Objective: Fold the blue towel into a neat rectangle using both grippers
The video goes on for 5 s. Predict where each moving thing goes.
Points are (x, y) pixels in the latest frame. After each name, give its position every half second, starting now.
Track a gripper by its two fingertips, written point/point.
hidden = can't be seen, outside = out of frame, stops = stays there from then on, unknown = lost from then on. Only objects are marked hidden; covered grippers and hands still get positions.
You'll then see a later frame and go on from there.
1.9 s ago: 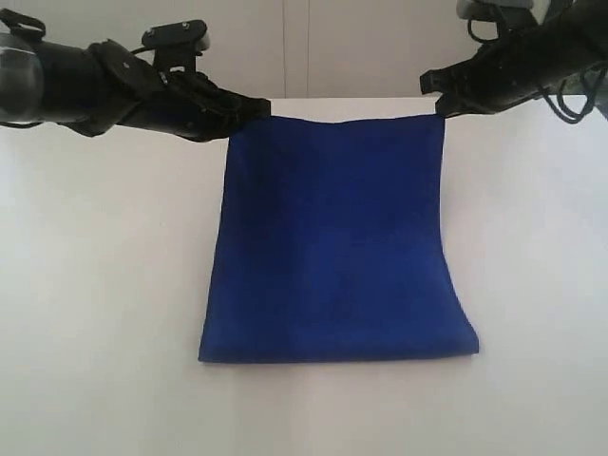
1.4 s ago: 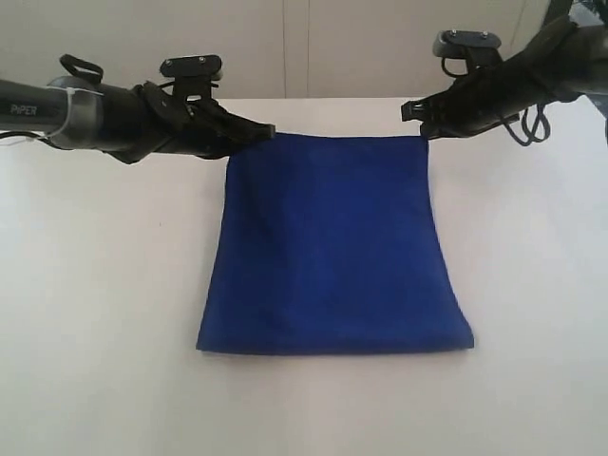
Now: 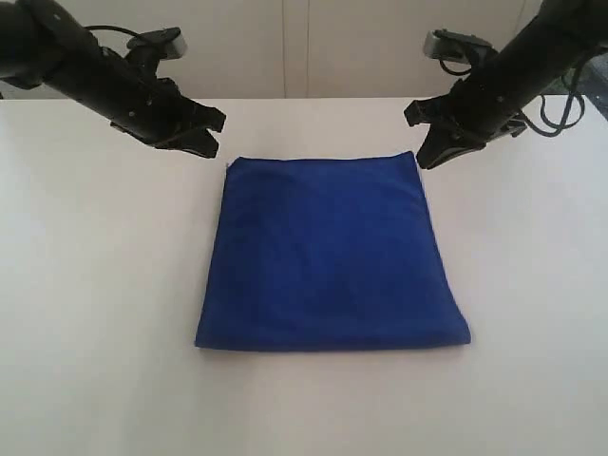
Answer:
blue towel: (329, 257) (329, 257) (329, 257) (328, 258) (326, 262) (322, 265) (319, 267) (316, 269) (315, 270) (315, 270) (314, 275)
robot's left gripper: (213, 151)/(216, 151) (229, 240)/(232, 241) (222, 302)/(225, 303) (211, 319)/(214, 320) (206, 334)/(208, 336) (196, 339)/(199, 340) (190, 318)/(193, 319) (175, 325)/(176, 329) (193, 317)/(192, 356) (202, 330)/(200, 369) (202, 349)/(201, 359)
robot's right gripper: (419, 162)/(421, 162) (433, 215)/(433, 215) (430, 288)/(430, 288) (435, 314)/(435, 314) (441, 326)/(441, 326) (438, 333)/(438, 333) (440, 280)/(440, 280) (443, 284)/(443, 283) (440, 353)/(446, 329) (438, 371)/(442, 339) (439, 370)/(441, 359)

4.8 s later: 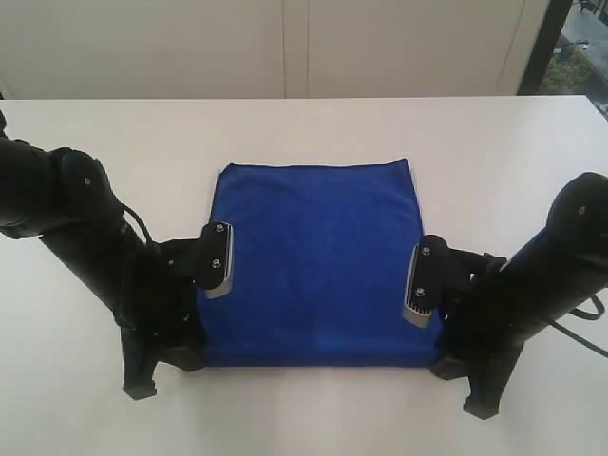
blue towel: (315, 270) (311, 282) (307, 275) (306, 257) (303, 241) (300, 226) (299, 222) (299, 225) (299, 228) (313, 222) (316, 220)
robot's left gripper: (203, 338)/(201, 368) (199, 359)/(198, 363) (182, 343)/(182, 348) (206, 235)/(208, 239) (209, 191)/(211, 194) (203, 165)/(206, 168) (196, 156)/(214, 182) (203, 130)/(207, 134) (206, 164)/(208, 165) (206, 165)/(208, 166) (171, 190)/(174, 191)
robot's right gripper: (438, 378)/(442, 352) (439, 366)/(440, 365) (435, 312)/(435, 310) (422, 237)/(423, 235) (399, 184)/(400, 183) (386, 168)/(387, 168) (379, 178)/(397, 159) (384, 122)/(384, 122) (376, 174)/(376, 174) (400, 180)/(400, 180) (412, 151)/(412, 151)

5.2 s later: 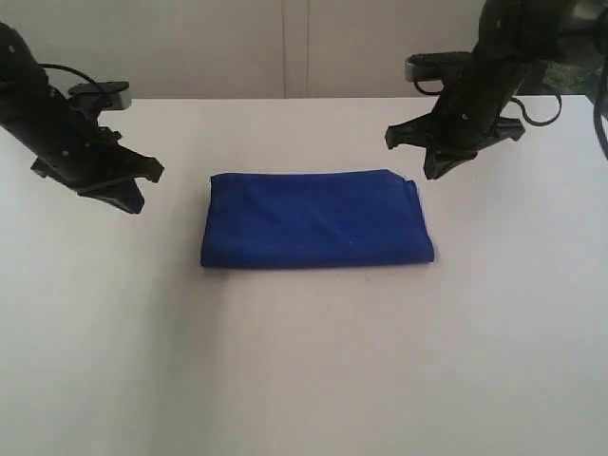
robot's left gripper: (137, 206)/(140, 206) (108, 242)/(111, 242) (195, 212)/(198, 213) (222, 229)/(224, 229) stops
robot's right gripper: (426, 174)/(426, 174) (442, 219)/(443, 219) (421, 178)/(421, 178) (400, 161)/(404, 162) (392, 171)/(407, 175) (399, 174)/(400, 174) (406, 146)/(406, 146) (397, 174)/(413, 178) (405, 172)/(406, 172) (414, 162)/(414, 162) (400, 158)/(422, 161)

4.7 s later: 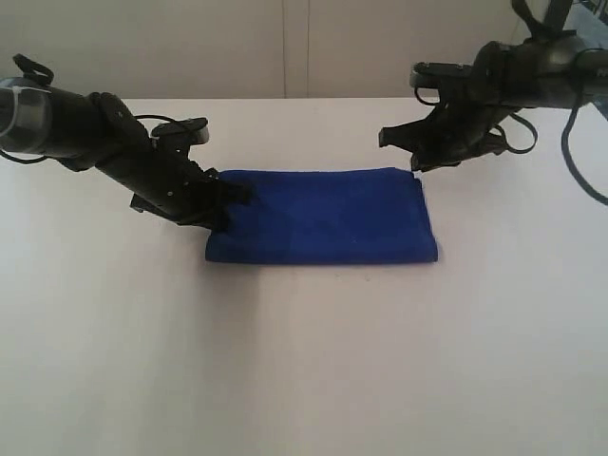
robot's left gripper: (224, 228)/(227, 227) (224, 228)/(227, 227) (224, 228)/(227, 228) (224, 228)/(227, 228) (225, 228)/(227, 228) (225, 228)/(227, 228) (225, 228)/(227, 228) (223, 224)/(226, 224) (223, 237)/(226, 237) (222, 255)/(224, 255) (214, 258)/(217, 258)
robot's right gripper: (412, 167)/(418, 167) (391, 158)/(391, 158) (389, 173)/(389, 173) (392, 185)/(392, 185) (405, 198)/(405, 198) (417, 190)/(418, 190) (428, 222)/(428, 222) (434, 195)/(434, 195) (420, 209)/(420, 209) (418, 254)/(418, 254) (414, 252)/(414, 252)

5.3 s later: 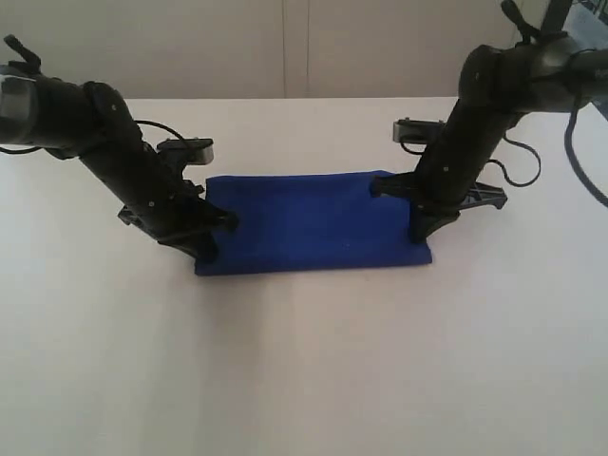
robot's left gripper: (211, 256)/(214, 256) (204, 207)/(207, 207) (78, 174)/(81, 174) outside outside stops
robot's right gripper: (411, 239)/(411, 239) (423, 157)/(423, 157) (492, 148)/(493, 148) outside outside outside outside outside outside stops

